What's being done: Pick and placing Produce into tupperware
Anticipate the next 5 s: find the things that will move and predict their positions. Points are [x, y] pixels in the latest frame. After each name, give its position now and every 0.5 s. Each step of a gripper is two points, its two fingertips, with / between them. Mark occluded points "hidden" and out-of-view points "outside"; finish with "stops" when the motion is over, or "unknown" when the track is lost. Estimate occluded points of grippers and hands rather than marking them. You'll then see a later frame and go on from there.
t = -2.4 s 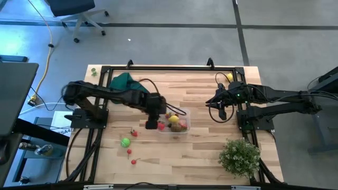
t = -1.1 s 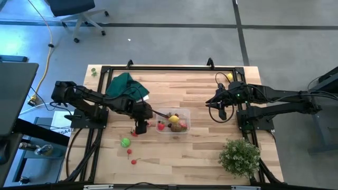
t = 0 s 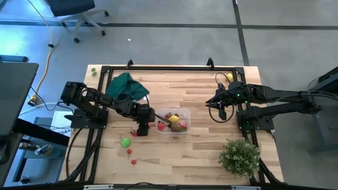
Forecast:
red strawberry: [148, 125] [148, 125] [148, 125] [152, 119] [159, 110] hidden hidden hidden hidden hidden hidden
robot's left gripper: [150, 121]/[149, 127] [150, 122]/[150, 126] [150, 122]/[150, 125] [150, 116]/[150, 120] [156, 100]/[157, 104] [169, 116]/[168, 120] [167, 121]/[166, 125] [168, 122]/[167, 126] [168, 122]/[167, 127] [170, 122]/[169, 127] [163, 114]/[162, 119]

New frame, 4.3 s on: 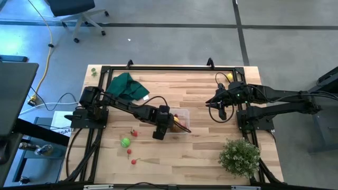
robot's left gripper: [168, 122]/[167, 128] [168, 117]/[167, 122] [150, 112]/[149, 116] [133, 127]/[132, 130] [136, 127]/[133, 132] [138, 131]/[132, 137] stops

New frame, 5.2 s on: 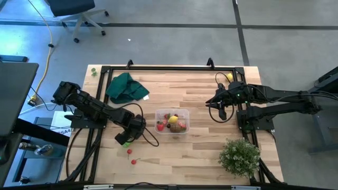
red strawberry: hidden hidden hidden hidden [160, 113] hidden hidden [166, 126] stops
robot's left gripper: [137, 132]/[132, 137] [136, 133]/[133, 137] [139, 133]/[135, 137] [147, 120]/[145, 125] [163, 110]/[162, 116] [171, 122]/[168, 126] [170, 123]/[168, 128] [171, 124]/[168, 128] [170, 121]/[165, 129] [164, 118]/[160, 124] [144, 122]/[139, 128]

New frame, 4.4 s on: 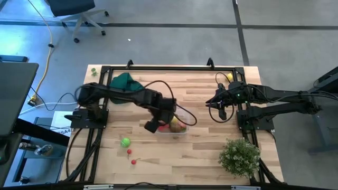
robot's left gripper: [166, 118]/[162, 125] [149, 119]/[143, 126] [129, 133]/[125, 140] [125, 141]/[120, 147] [127, 139]/[119, 147] [129, 139]/[121, 147] [129, 140]/[121, 148] [129, 141]/[121, 148] [129, 143]/[121, 150] stops

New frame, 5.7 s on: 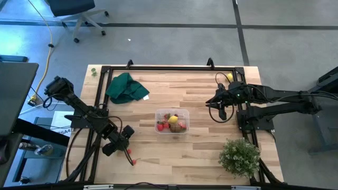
green toy cabbage: hidden [130, 140] [148, 123] [170, 120] hidden hidden hidden hidden [164, 121] stops
robot's left gripper: [128, 144]/[121, 150] [134, 138]/[128, 145] [152, 116]/[148, 126] [173, 122]/[168, 130] [175, 120]/[170, 127] [175, 120]/[171, 127] [175, 119]/[170, 128] [174, 118]/[169, 126] [158, 124]/[153, 130] [142, 136]/[137, 143] [131, 148]/[125, 155]

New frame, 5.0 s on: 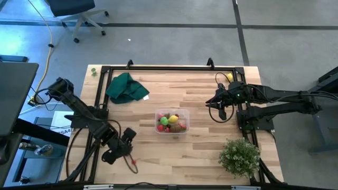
red cherry: hidden [129, 151] hidden hidden hidden hidden hidden hidden hidden hidden [157, 130]
robot's left gripper: [131, 148]/[125, 155] [129, 151]/[122, 156] [131, 151]/[124, 155] [132, 151]/[125, 155] [132, 151]/[125, 155] [133, 151]/[126, 155] [132, 151]/[127, 154] [131, 152]/[128, 154] [132, 153]/[129, 155] [145, 146]/[142, 149] [168, 117]/[166, 121]

